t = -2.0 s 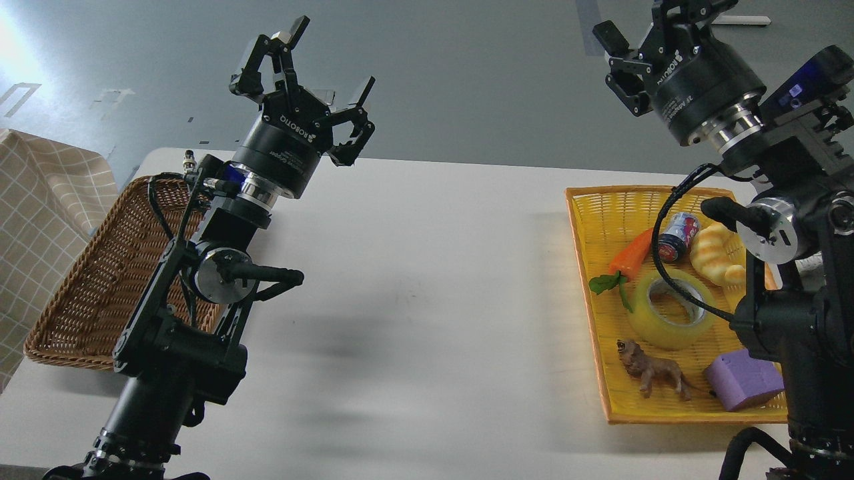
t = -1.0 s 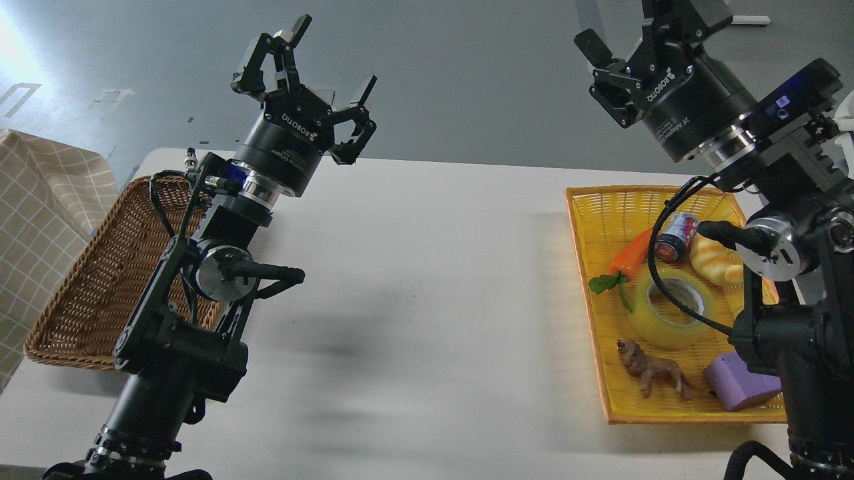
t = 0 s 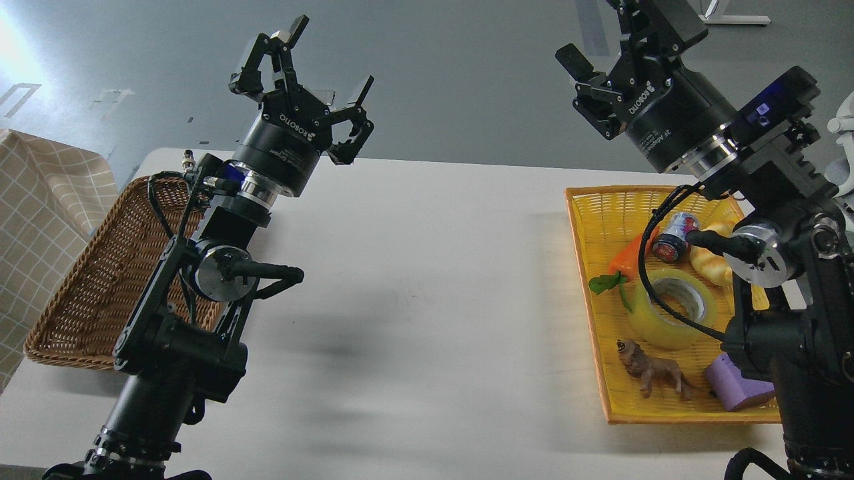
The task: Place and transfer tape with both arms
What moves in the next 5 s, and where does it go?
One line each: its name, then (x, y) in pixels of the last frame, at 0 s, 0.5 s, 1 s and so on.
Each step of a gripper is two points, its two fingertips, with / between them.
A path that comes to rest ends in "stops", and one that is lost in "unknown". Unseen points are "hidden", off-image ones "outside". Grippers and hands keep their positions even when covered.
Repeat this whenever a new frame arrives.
robot's left gripper: (302, 20)/(363, 74) (301, 20)/(362, 74) (301, 20)/(361, 73) (300, 20)/(361, 74) (296, 23)/(357, 75) (288, 25)/(350, 76) (288, 32)/(349, 83) (287, 42)/(348, 91) stops
robot's right gripper: outside/(564, 44) outside/(559, 46) outside/(558, 37) (627, 11)/(613, 72) (651, 119)/(686, 144) (710, 128)/(740, 155) (742, 152)/(788, 170) (693, 242)/(747, 249) (699, 278)/(749, 292) (704, 277)/(751, 289) (680, 278)/(726, 281)

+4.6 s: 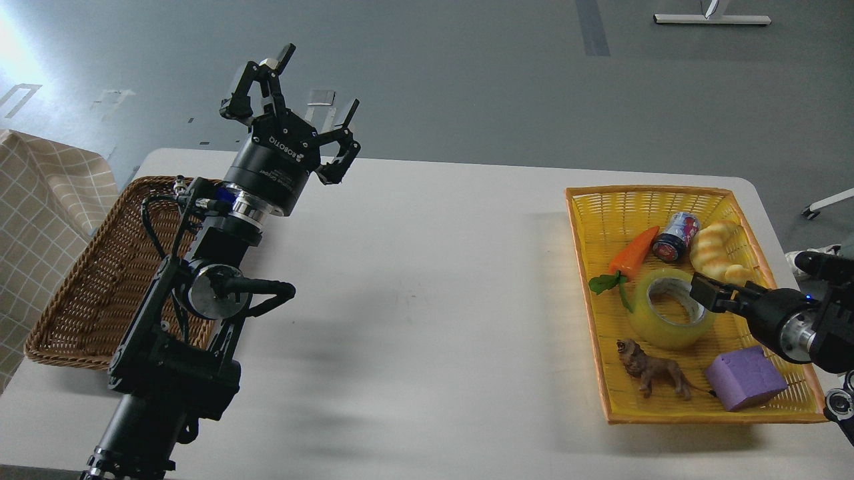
yellow tape roll: (671, 308) (671, 308) (671, 308) (672, 309) (677, 311) (677, 306) (681, 259) (633, 202) (509, 188) (451, 219) (422, 258)
robot's left gripper: (289, 48)/(348, 97) (287, 47)/(347, 96) (287, 46)/(347, 95) (287, 47)/(346, 96) (287, 44)/(347, 94) (286, 44)/(346, 94) (286, 46)/(346, 95) (286, 48)/(345, 97) (281, 47)/(341, 96) (268, 44)/(330, 91) (258, 41)/(321, 88)
robot's right gripper: (694, 277)/(741, 287) (685, 280)/(730, 283) (686, 287)/(725, 290) (688, 296)/(712, 297) (703, 308)/(707, 308) (702, 305)/(702, 305) (711, 273)/(711, 273) (679, 154)/(679, 154) (537, 177)/(537, 177) (460, 222)/(460, 222) (439, 248)/(439, 248)

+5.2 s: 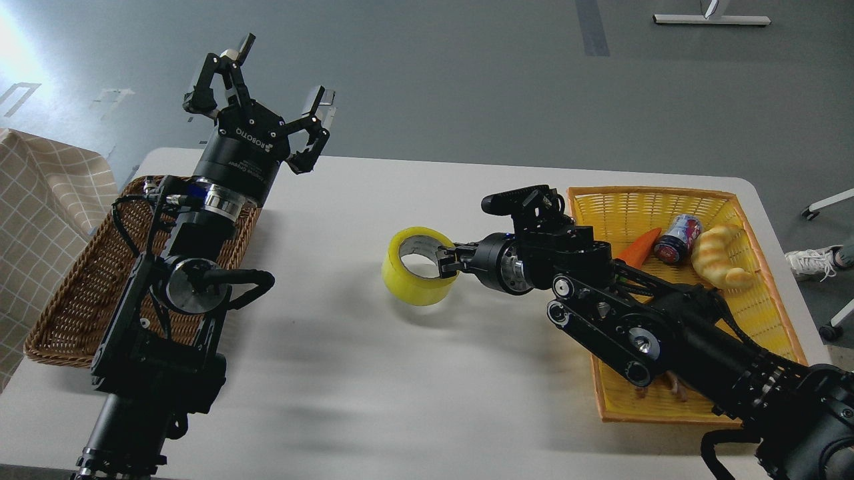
yellow tape roll: (420, 265) (423, 273) (425, 280) stops
robot's left gripper: (249, 38)/(314, 85) (248, 40)/(313, 86) (247, 43)/(312, 89) (247, 46)/(311, 91) (212, 41)/(281, 82) (241, 45)/(301, 93) (259, 13)/(323, 61) outside/(333, 49) outside/(333, 46) (395, 61)/(382, 98) (423, 151)/(376, 148)
robot's right gripper: (444, 252)/(444, 252) (446, 260)/(446, 260) (431, 274)/(467, 267) (428, 248)/(475, 244) (421, 123)/(463, 144) (539, 16)/(523, 84) outside/(576, 17) outside/(583, 8) outside outside/(572, 10) outside/(572, 25)

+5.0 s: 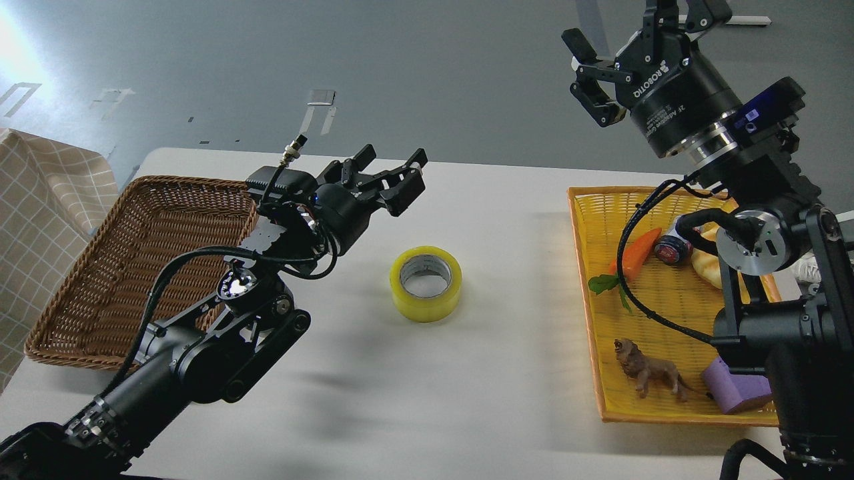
yellow tape roll: (426, 284) (426, 284) (426, 284) (426, 284) (426, 284) (418, 281) (410, 278) (405, 265) (375, 220) (278, 167) (176, 188)
robot's left gripper: (423, 154)/(376, 150) (434, 206)/(386, 191) (442, 241)/(396, 225) (423, 264)/(382, 249) (418, 272)/(381, 259) (405, 267)/(394, 262) (391, 263)/(391, 263) (384, 238)/(384, 238) (365, 198)/(365, 198) (245, 125)/(245, 125) (138, 169)/(138, 169)
robot's right gripper: outside/(572, 25) outside/(566, 8) outside/(544, 8) outside/(547, 16) outside/(551, 45) outside/(567, 60) outside/(571, 67) outside/(570, 69) stops

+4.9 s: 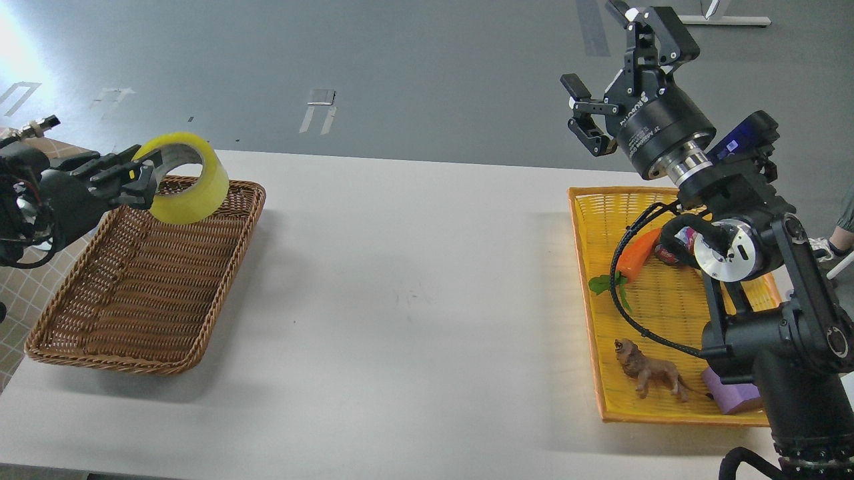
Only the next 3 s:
yellow tape roll: (180, 179) (158, 231) (145, 264) (145, 268) (144, 272) (144, 272) hidden
robot's left gripper: (150, 154)/(150, 154) (114, 222)/(114, 222) (123, 247)/(118, 246) (129, 246)/(77, 241) (136, 161)/(94, 170) (256, 1)/(260, 43) outside
robot's right gripper: (614, 2)/(569, 71) (611, 19)/(570, 85) (611, 25)/(571, 91) (605, 35)/(566, 99) (605, 35)/(566, 100) (604, 9)/(563, 77) outside/(560, 33)

